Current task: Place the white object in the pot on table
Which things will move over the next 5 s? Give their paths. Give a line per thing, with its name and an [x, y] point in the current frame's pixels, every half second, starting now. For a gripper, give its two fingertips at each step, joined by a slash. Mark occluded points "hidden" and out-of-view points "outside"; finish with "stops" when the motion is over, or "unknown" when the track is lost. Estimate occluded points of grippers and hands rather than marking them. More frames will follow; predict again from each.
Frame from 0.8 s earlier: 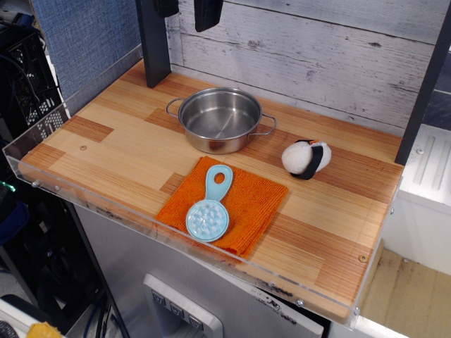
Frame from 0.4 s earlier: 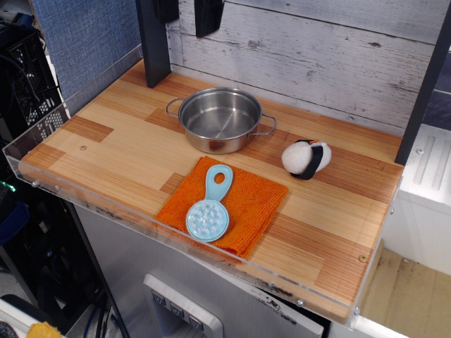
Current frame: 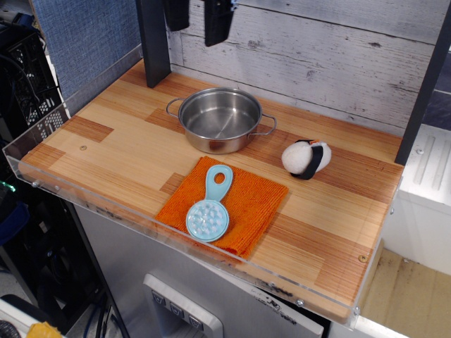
white plush sushi toy: [307, 158] [307, 158] [307, 158] [307, 158] [307, 158] [307, 156] [315, 127] [266, 89] [209, 73] [204, 60] [210, 77]
black robot gripper: [179, 29]/[214, 44] [237, 78]/[262, 99] [266, 100]/[290, 126] [289, 121]/[311, 150] [288, 147]/[308, 175] [288, 161]/[302, 180] [295, 135]/[311, 151] [246, 102]/[267, 113] [193, 87]/[218, 97] [186, 76]/[218, 85] [184, 65]/[222, 74]

